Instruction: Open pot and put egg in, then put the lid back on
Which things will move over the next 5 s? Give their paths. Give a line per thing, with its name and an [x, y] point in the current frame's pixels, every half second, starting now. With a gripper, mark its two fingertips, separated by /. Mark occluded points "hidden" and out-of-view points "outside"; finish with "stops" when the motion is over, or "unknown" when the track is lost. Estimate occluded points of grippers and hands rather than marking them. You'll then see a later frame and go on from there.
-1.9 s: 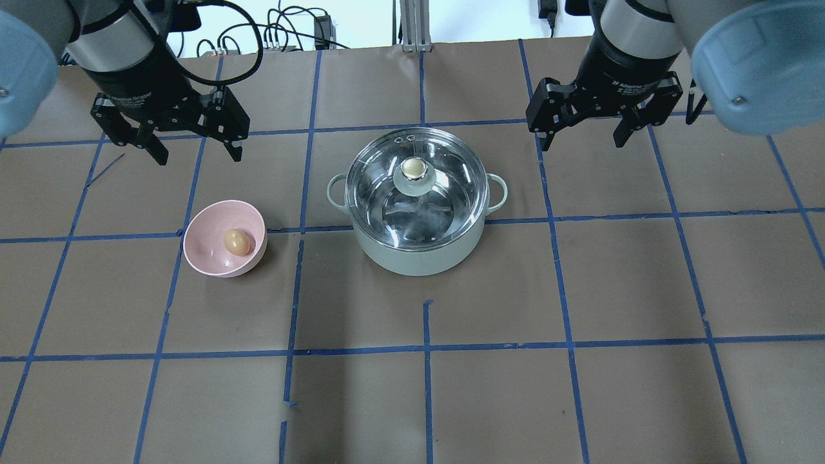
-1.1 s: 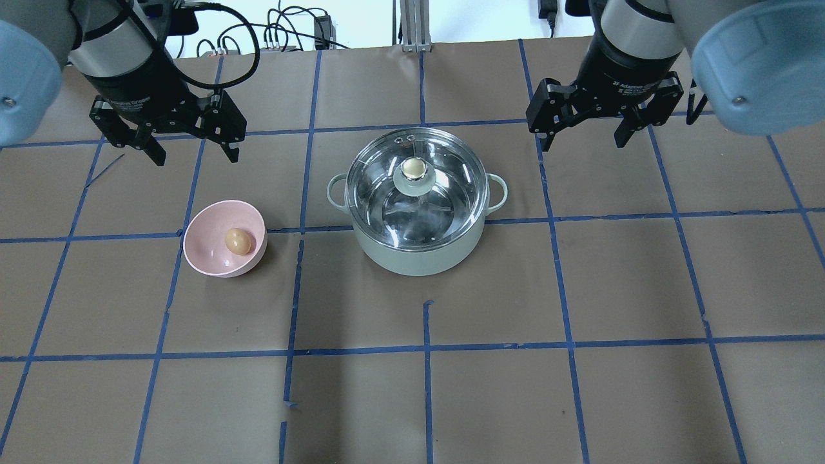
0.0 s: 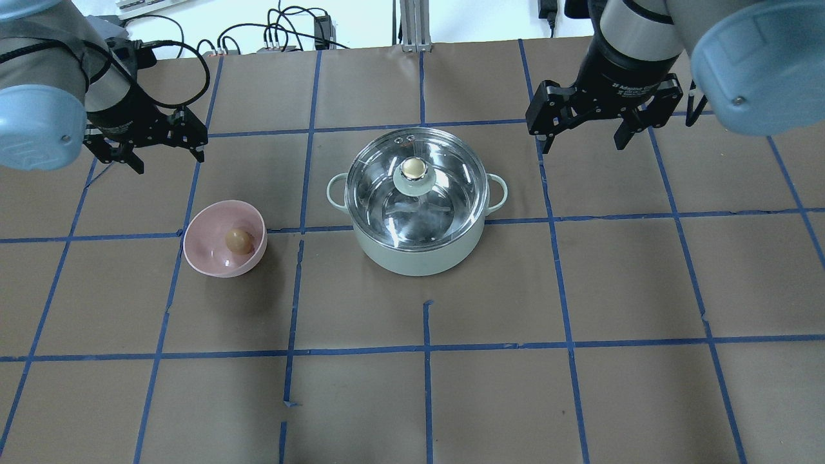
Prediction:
robot's left gripper: [146, 170]/[201, 159] [152, 172]/[205, 162] [169, 192]/[219, 180] [188, 218]/[235, 200] [200, 239]/[245, 220] [207, 243]/[251, 224] stops

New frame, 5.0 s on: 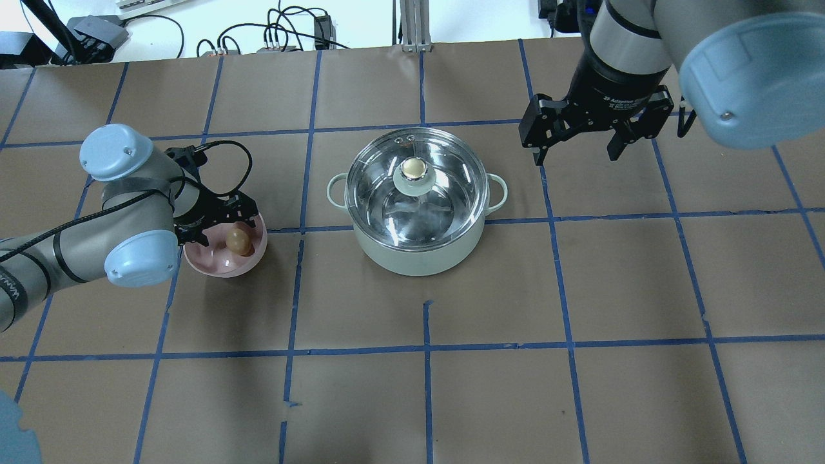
brown egg: [239, 241] [239, 241] [239, 241] [236, 241] [234, 241] [233, 241] [233, 241] [233, 241] [232, 238] [231, 232] [229, 227]
robot's left gripper: [210, 242]/[253, 224] [213, 244]/[255, 227] [216, 244]/[255, 228] [224, 243]/[250, 233] [227, 243]/[248, 235] [227, 244]/[248, 235] [226, 244]/[249, 235] [226, 245]/[249, 236] [227, 243]/[248, 235] [225, 240]/[246, 232] [222, 234]/[244, 225]

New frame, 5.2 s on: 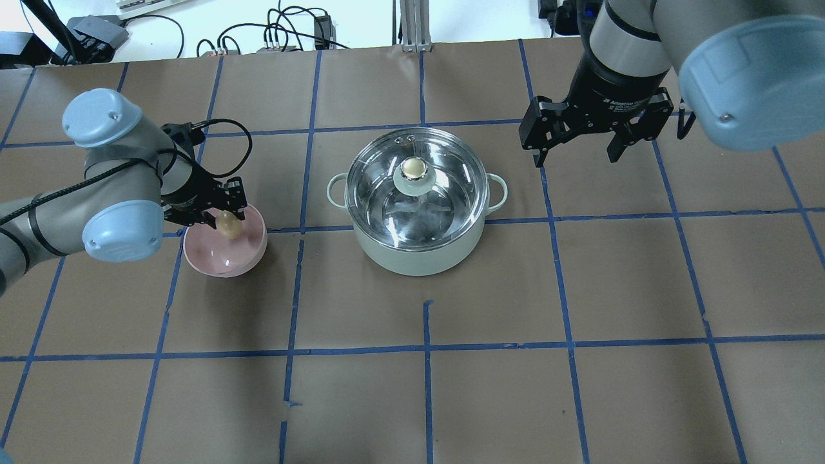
brown egg: [228, 224] [235, 210] [241, 195] [248, 183] [254, 179] [260, 175] [262, 174] [262, 174] [262, 174] [268, 171] [289, 165]
glass pot lid with knob: [416, 188] [416, 188] [416, 188] [416, 188] [416, 188] [416, 188] [416, 188] [416, 188] [415, 184] [464, 167] [526, 158]
robot's left gripper: [220, 225]/[242, 216] [217, 207]/[241, 199] [224, 197]/[248, 189] [244, 181]/[269, 172] [255, 176]/[279, 166] [252, 175]/[276, 165] [253, 175]/[277, 165] [253, 175]/[277, 165] [253, 174]/[277, 164] [255, 171]/[280, 161] [279, 165]/[303, 154]
robot's right gripper: [541, 161]/[609, 156] [541, 161]/[609, 156] [540, 161]/[609, 156] [522, 159]/[589, 154] [452, 148]/[512, 143] [404, 158]/[457, 153] [391, 167]/[439, 162] [398, 174]/[433, 171] [402, 175]/[430, 172] [422, 150]/[454, 146] [524, 138]/[561, 136]

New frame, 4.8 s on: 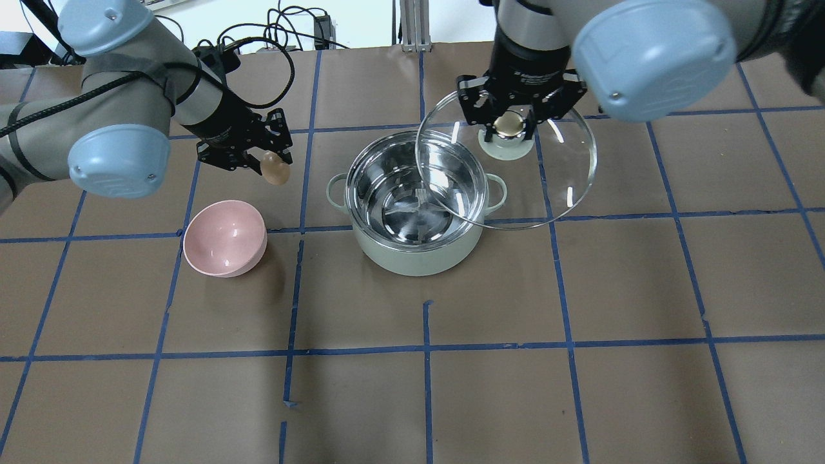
brown egg: [273, 169] [317, 159] [355, 154] [382, 153] [405, 163] [417, 169] stops
glass pot lid with knob: [505, 153] [562, 166] [569, 170] [570, 171] [570, 173] [570, 173] [570, 173] [570, 173] [568, 175] [566, 178] [564, 181]
robot's left gripper: [266, 169]/[290, 159] [308, 162]/[330, 148] [347, 158]/[367, 141] [371, 158]/[389, 140] [392, 168]/[406, 148] [404, 174]/[417, 153] [408, 171]/[421, 151] [408, 173]/[423, 150] [403, 168]/[422, 137] [370, 165]/[398, 127] [293, 160]/[334, 122]
robot's right gripper: [488, 137]/[524, 135] [550, 145]/[588, 143] [553, 148]/[591, 146] [554, 149]/[592, 146] [554, 150]/[592, 147] [554, 150]/[592, 147] [554, 150]/[592, 148] [553, 151]/[591, 148] [553, 153]/[591, 150] [552, 155]/[589, 152] [547, 159]/[585, 156]

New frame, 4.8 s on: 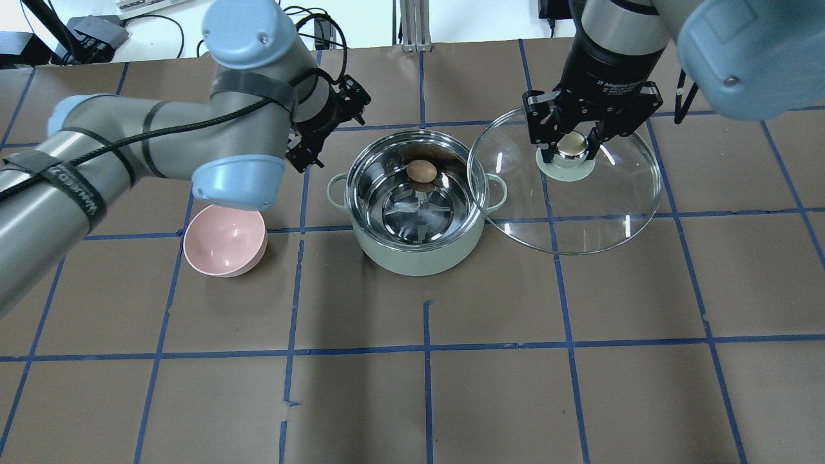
glass pot lid with knob: [565, 179] [563, 185] [562, 188] [500, 182] [430, 184] [419, 187] stops
robot's left gripper: [322, 161]/[358, 122] [244, 162]/[293, 127] [176, 162]/[240, 137] [152, 156]/[221, 153] [155, 148]/[223, 150] [144, 140]/[214, 137] stops
robot's right gripper: [548, 157]/[586, 154] [547, 163]/[584, 160] [547, 167]/[584, 165] [489, 166]/[525, 162] [411, 166]/[441, 164] [407, 174]/[436, 172] [406, 176]/[435, 175] [401, 178]/[430, 177] stops

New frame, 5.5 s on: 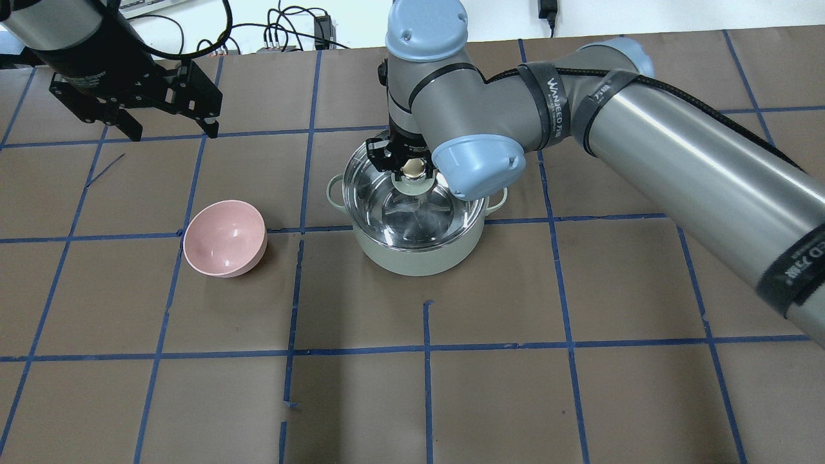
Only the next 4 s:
robot's right gripper: [402, 174]/[430, 172] [405, 175]/[433, 172] [406, 175]/[434, 172] [407, 171]/[443, 167] [401, 163]/[454, 156] [409, 155]/[462, 149] [488, 135]/[554, 133] [528, 136]/[600, 133] [535, 133]/[608, 130]

